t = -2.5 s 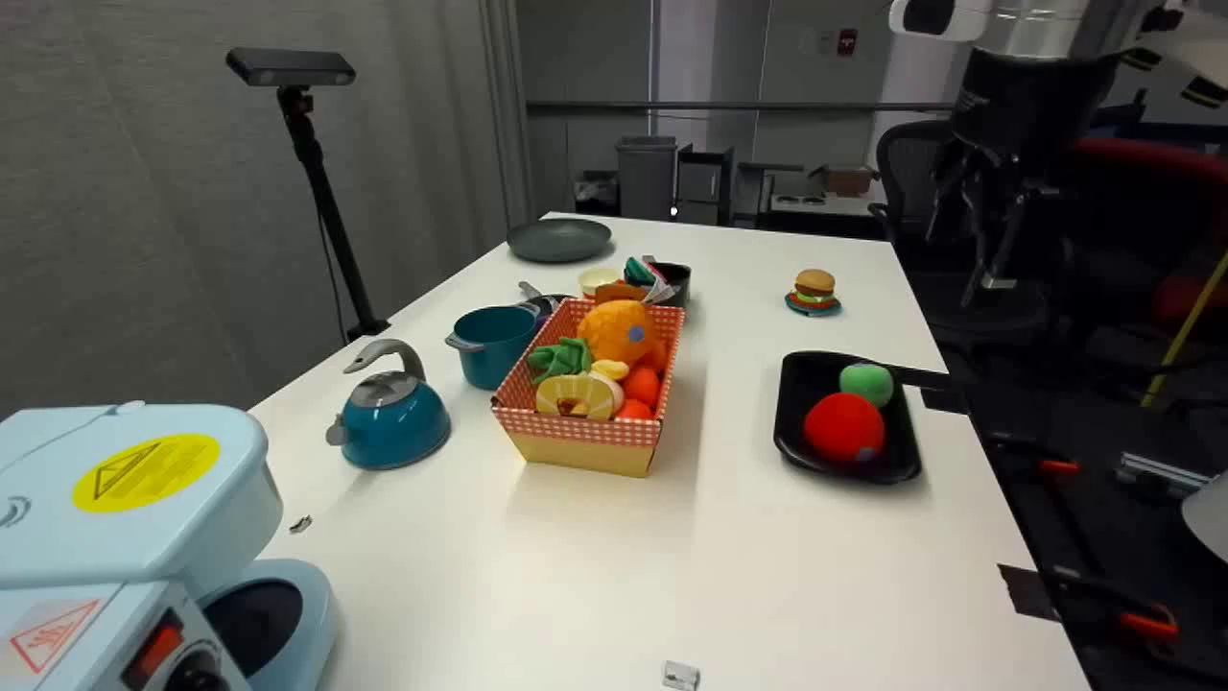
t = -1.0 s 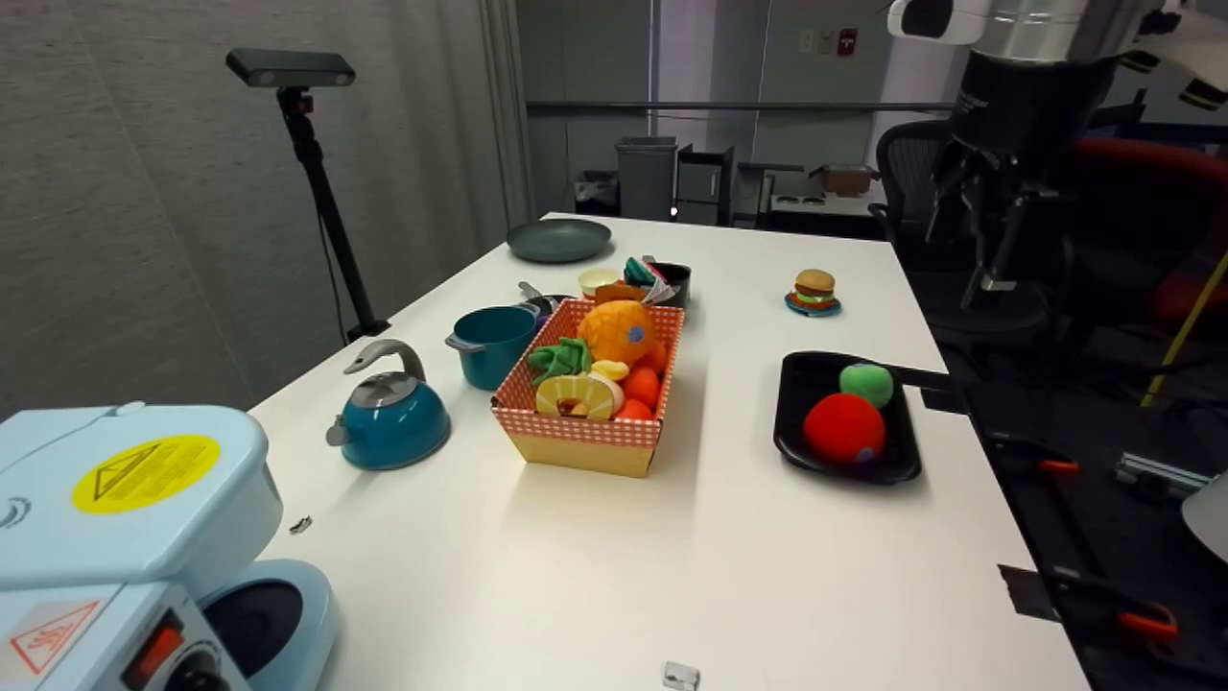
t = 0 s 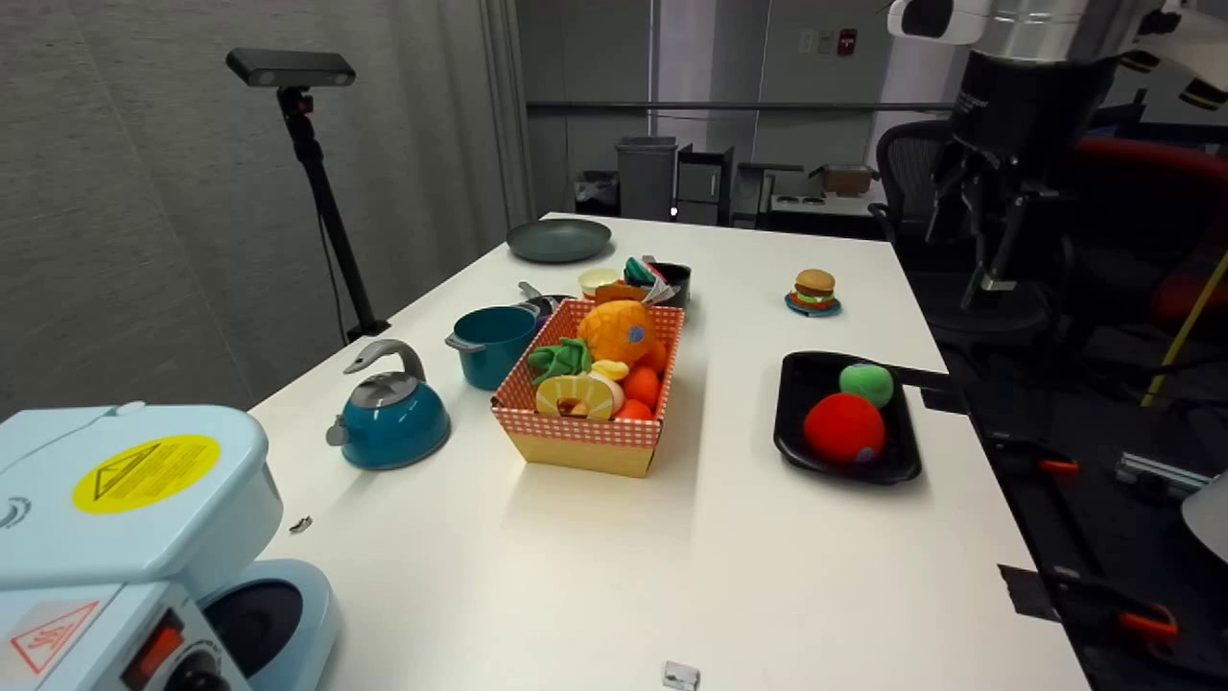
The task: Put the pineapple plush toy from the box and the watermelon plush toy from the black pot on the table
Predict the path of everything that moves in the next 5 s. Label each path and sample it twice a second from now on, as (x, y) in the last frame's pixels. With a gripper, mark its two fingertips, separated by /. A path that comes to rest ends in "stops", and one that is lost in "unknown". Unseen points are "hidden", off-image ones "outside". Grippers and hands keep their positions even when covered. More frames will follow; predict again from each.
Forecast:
gripper: (939, 240)/(973, 302) (935, 246)/(969, 309) (903, 259)/(930, 318) (862, 261)/(874, 310) (811, 252)/(812, 294) (753, 232)/(753, 269) (700, 211)/(694, 242) (667, 207)/(663, 234) (655, 209)/(650, 234) (652, 213)/(647, 238) (658, 223)/(652, 249)

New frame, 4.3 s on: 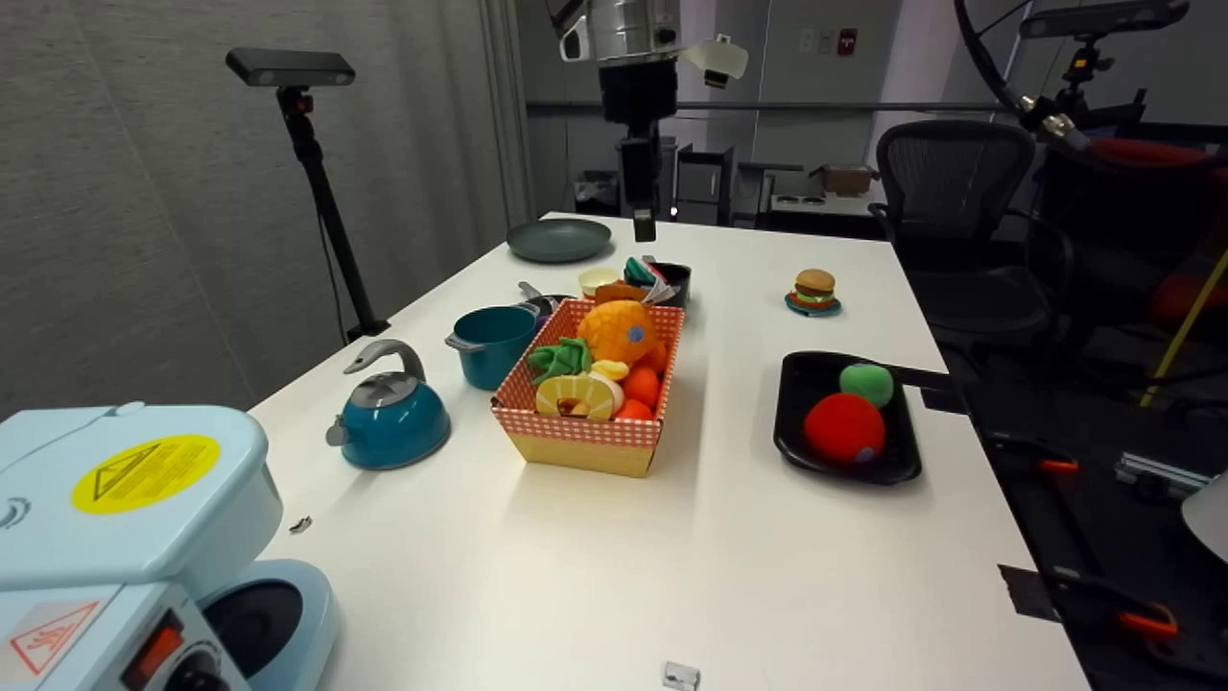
pineapple plush toy: (601, 340) (601, 340) (599, 340) (598, 340) (596, 339) (596, 336) (596, 342) (595, 351) (597, 344) (614, 304) (670, 280)
gripper: (653, 213)/(647, 238) (653, 213)/(647, 239) (665, 259)/(661, 290) (660, 316)/(655, 355) (645, 309)/(637, 346) (618, 280)/(606, 316) (609, 304)/(598, 342) (618, 341)/(612, 369) (614, 338)/(611, 351) (626, 294)/(623, 303) (691, 270)/(689, 278)

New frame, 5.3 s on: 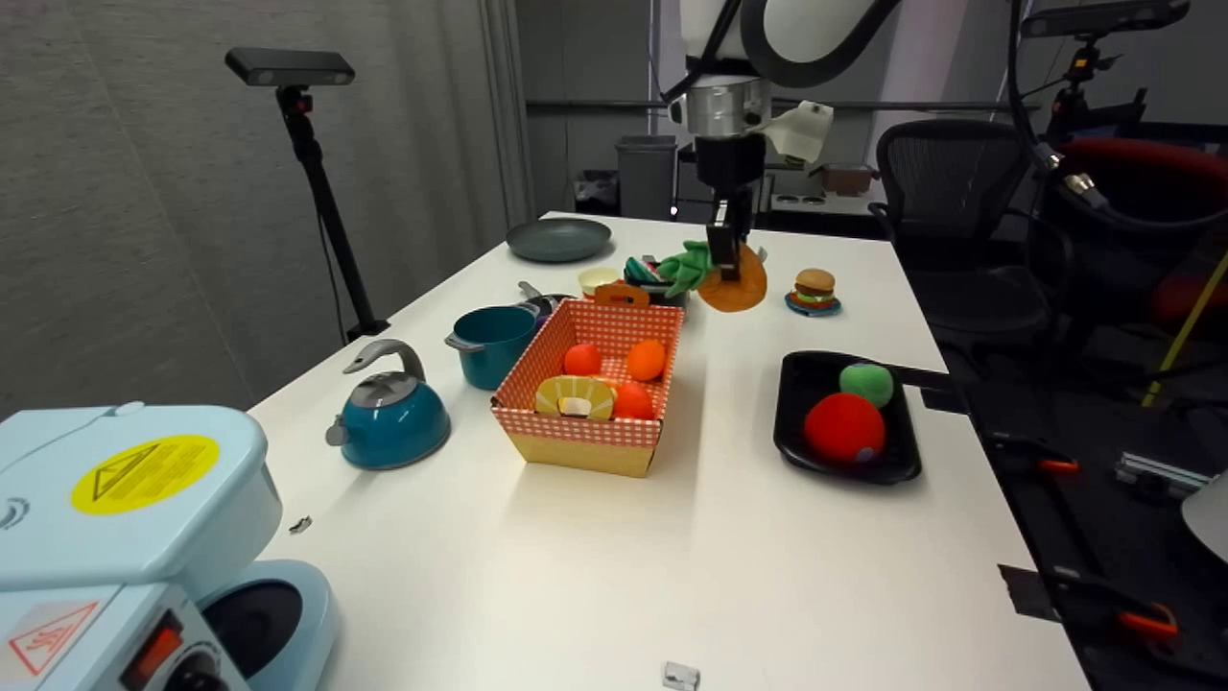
pineapple plush toy: (716, 276) (730, 284) (744, 292) (752, 299) (730, 309) (708, 319) stops
gripper: (735, 272)/(731, 279) (768, 280)/(764, 287) (776, 284)/(770, 291) (781, 285)/(763, 304) (782, 276)/(756, 301) (774, 261)/(746, 283) (752, 248)/(722, 267) (716, 244)/(685, 264) (687, 244)/(656, 265) (672, 259)/(641, 280) (644, 272)/(629, 282)

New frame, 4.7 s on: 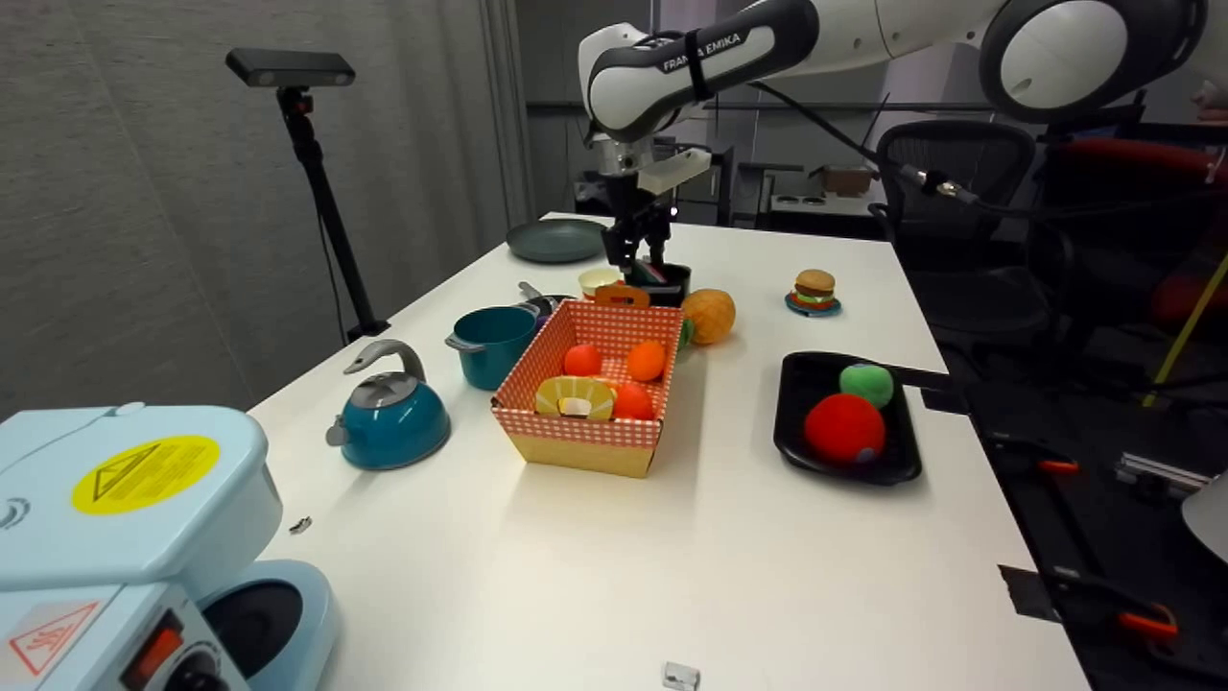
watermelon slice plush toy: (647, 276) (645, 265) (643, 253) (639, 238) (606, 188) (613, 208) (636, 253) (659, 298) (698, 343) (742, 388) (750, 397)
gripper: (659, 267)/(635, 283) (636, 274)/(629, 279) (635, 263)/(632, 265) (638, 219)/(635, 221) (612, 167)/(609, 168) (559, 160)/(557, 162) (587, 223)/(587, 226) (651, 276)/(651, 279) (719, 301)/(732, 322) (753, 301)/(785, 338) (753, 304)/(786, 340)

